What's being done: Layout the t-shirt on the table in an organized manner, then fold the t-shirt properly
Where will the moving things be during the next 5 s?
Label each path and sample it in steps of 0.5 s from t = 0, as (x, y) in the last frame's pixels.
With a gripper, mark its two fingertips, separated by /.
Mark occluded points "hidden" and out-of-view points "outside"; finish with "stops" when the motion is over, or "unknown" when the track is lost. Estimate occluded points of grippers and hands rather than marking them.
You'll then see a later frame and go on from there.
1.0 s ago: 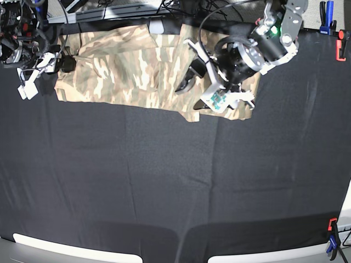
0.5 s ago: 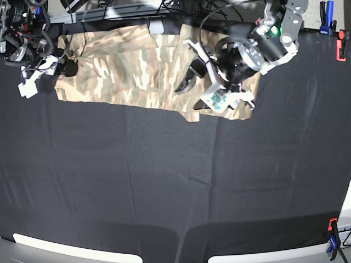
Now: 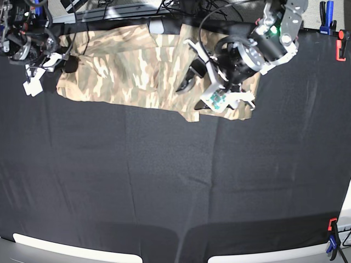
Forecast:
camouflage t-shirt: (160, 72) (171, 76) (181, 78) (190, 77) (196, 75) (196, 75) (195, 76) (192, 79) (195, 102) (195, 110) (193, 108)
robot's left gripper: (194, 106)/(180, 92) (239, 119)/(223, 109) (277, 114)/(262, 107) (295, 113)/(280, 109) (292, 113)/(277, 108) (233, 65)/(233, 65) (214, 28)/(214, 28) (221, 55)/(221, 55) (239, 119)/(239, 119) (231, 133)/(231, 133) (258, 93)/(258, 93)
robot's right gripper: (73, 72)/(72, 72) (71, 89)/(70, 89) (183, 101)/(182, 102) (248, 87)/(247, 87) (270, 91)/(257, 107) (145, 134)/(145, 134) (136, 130)/(136, 130) (138, 123)/(138, 123) (156, 109)/(156, 109) (165, 84)/(165, 84) (93, 70)/(93, 70)

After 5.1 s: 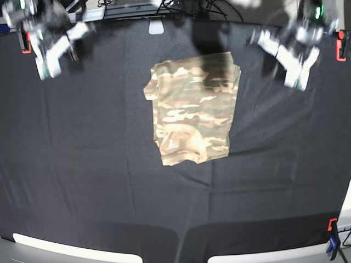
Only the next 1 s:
robot's left gripper: (266, 73)/(266, 73) outside outside
robot's right gripper: (84, 54)/(84, 54) outside outside

